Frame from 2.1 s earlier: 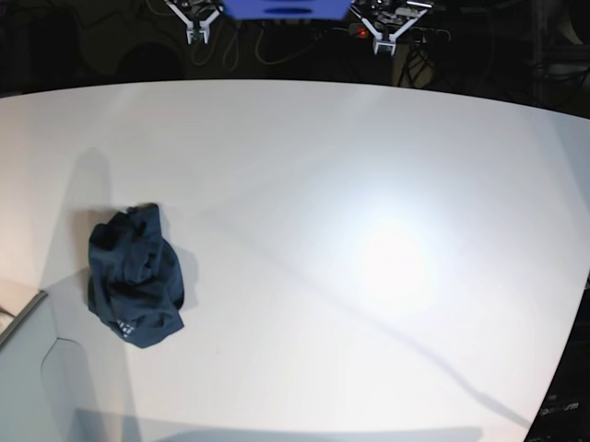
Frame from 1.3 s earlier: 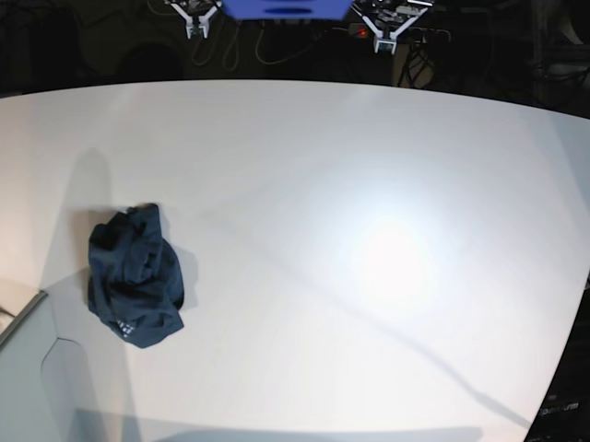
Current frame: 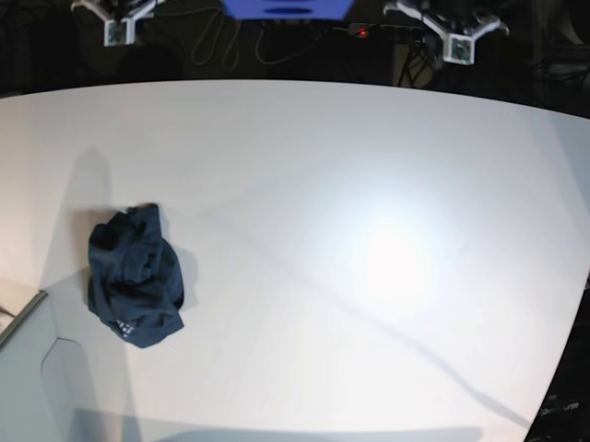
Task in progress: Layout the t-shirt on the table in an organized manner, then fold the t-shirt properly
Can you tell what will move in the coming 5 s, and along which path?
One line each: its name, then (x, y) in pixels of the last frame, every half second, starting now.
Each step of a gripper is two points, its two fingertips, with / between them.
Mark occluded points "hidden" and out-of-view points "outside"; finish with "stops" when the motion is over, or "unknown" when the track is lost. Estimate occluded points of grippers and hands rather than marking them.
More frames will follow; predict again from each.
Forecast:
dark blue t-shirt: (136, 275) (136, 275) (136, 276) (142, 273) (175, 249) (212, 223) (234, 208) (233, 209) (232, 209) (231, 209) (268, 220)
robot's left gripper: (438, 62)/(438, 62) (461, 130)/(443, 128) (468, 133)/(439, 130) (471, 163)/(442, 160) (470, 166)/(441, 163) (468, 163)/(439, 160) (381, 172)/(336, 164) (343, 188)/(301, 179) (291, 183)/(289, 182) (292, 181)/(290, 181) (399, 212)/(397, 212)
robot's right gripper: (141, 42)/(140, 42) (154, 165)/(141, 166) (174, 232)/(144, 231) (157, 226)/(151, 226) (231, 227)/(229, 227) (305, 220)/(274, 231) (237, 233)/(203, 243) (228, 218)/(195, 228) (235, 215)/(203, 226) (240, 222)/(214, 232) (167, 276)/(164, 276)

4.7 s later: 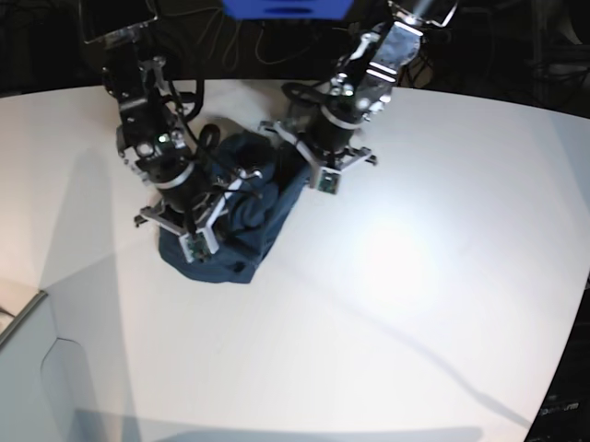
dark blue t-shirt: (231, 209) (286, 226) (296, 227) (296, 226) (302, 244) stops
robot's left gripper: (303, 181)/(301, 180) (444, 226)/(443, 226) (498, 204)/(496, 205) (506, 212)/(504, 213) (511, 313)/(509, 314) (497, 317)/(493, 319) (530, 264)/(492, 282) (534, 193)/(501, 212) (569, 230)/(539, 256) (549, 209)/(521, 234) (526, 215)/(525, 216)
robot's right gripper: (223, 237)/(220, 237) (151, 281)/(149, 281) (110, 294)/(106, 293) (109, 296)/(85, 292) (184, 199)/(156, 200) (240, 187)/(215, 192) (232, 190)/(207, 194) stops

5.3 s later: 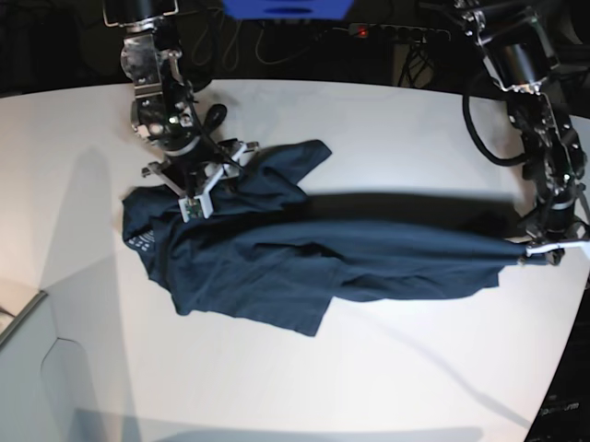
dark blue t-shirt: (301, 248) (312, 251) (309, 253) (308, 253) (308, 253) (308, 253) (313, 243) (319, 233) (321, 231) (320, 230) (304, 220)
robot's left gripper: (553, 257)/(553, 258) (556, 333)/(556, 333) (492, 390)/(492, 391) (511, 296)/(490, 313) (517, 200)/(501, 220) (507, 221)/(500, 231) (564, 244)/(562, 246) (559, 211)/(558, 213) (545, 179)/(544, 180) (544, 178)/(543, 180) (552, 196)/(550, 197)
robot's right gripper: (233, 186)/(208, 190) (230, 182)/(205, 186) (226, 164)/(201, 169) (226, 161)/(201, 166) (226, 160)/(201, 165) (222, 160)/(198, 165) (174, 183)/(150, 186) (142, 207)/(115, 207) (238, 154)/(208, 161) (242, 158)/(220, 164) (183, 183)/(181, 183)

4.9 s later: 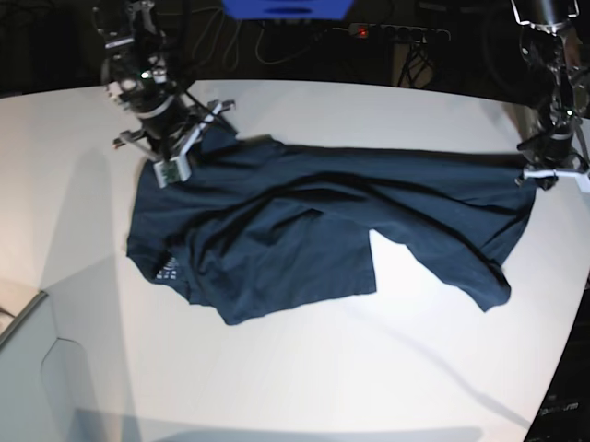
dark blue t-shirt: (306, 217) (294, 229) (294, 229) (294, 229) (294, 229) (294, 229) (294, 229) (294, 229) (294, 229) (298, 226) (304, 221)
robot's left gripper: (547, 185)/(545, 187) (572, 229)/(550, 248) (530, 181)/(510, 201) (513, 183)/(492, 203) (504, 190)/(482, 209) (487, 180)/(465, 198) (504, 196)/(484, 216) (513, 215)/(494, 237) (505, 209)/(489, 228) (506, 230)/(505, 231) (545, 171)/(545, 172)
robot's right gripper: (196, 162)/(193, 163) (173, 209)/(170, 210) (173, 201)/(170, 202) (174, 197)/(172, 197) (174, 197)/(172, 197) (174, 198)/(172, 199) (173, 193)/(171, 194) (174, 193)/(171, 193) (174, 193)/(171, 193) (154, 197)/(152, 198) (134, 185)/(131, 185)

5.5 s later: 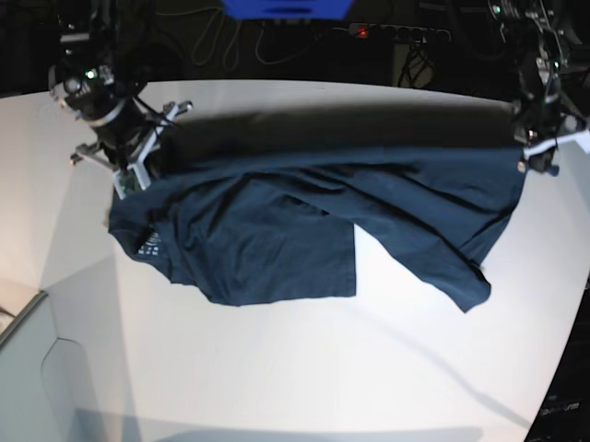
dark blue t-shirt: (310, 216) (322, 270) (322, 335) (292, 392) (313, 389) (340, 300) (342, 264) (344, 286) (346, 307) (334, 306) (309, 295)
robot's left gripper: (542, 167)/(542, 167) (575, 278)/(574, 279) outside outside outside (569, 257)/(569, 258) outside outside outside (561, 402)/(549, 420) (551, 315)/(528, 348)
robot's right gripper: (160, 171)/(157, 172) (135, 276)/(132, 277) (107, 438)/(104, 439) outside (105, 434)/(101, 435) (158, 229)/(155, 230) (162, 135)/(159, 136) (80, 237)/(77, 237) (105, 434)/(102, 434) (157, 420)/(139, 418) (147, 355)/(110, 355)

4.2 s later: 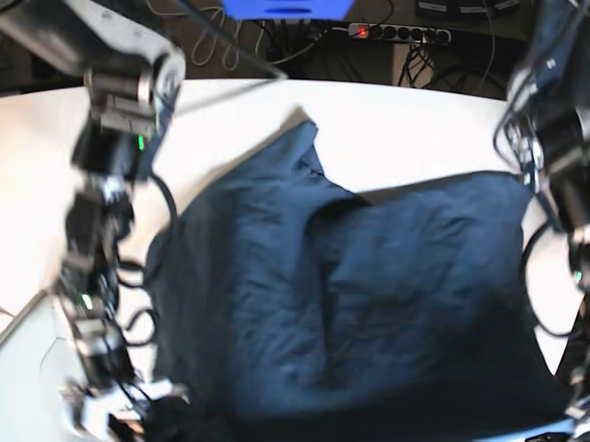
dark blue t-shirt: (348, 313) (324, 302) (304, 293) (304, 293) (304, 292) (294, 283) (284, 273) (284, 273) (284, 273) (282, 273) (317, 266)
robot's left gripper: (588, 433)/(587, 434) (565, 390)/(543, 423) (552, 275)/(528, 306) (528, 246)/(499, 272) (542, 227)/(514, 251) (546, 222)/(517, 246) (517, 230)/(487, 254) (502, 201)/(467, 219) (463, 218)/(462, 218) (497, 275)/(496, 275) (567, 290)/(567, 291)
robot's right gripper: outside (158, 404)/(123, 401) (156, 321)/(117, 323) (246, 190)/(204, 197) (299, 175)/(261, 184) (221, 170)/(203, 176) (191, 169)/(180, 172) (191, 170)/(180, 172) (191, 171)/(180, 173) (205, 174)/(172, 182) (222, 151)/(188, 157)

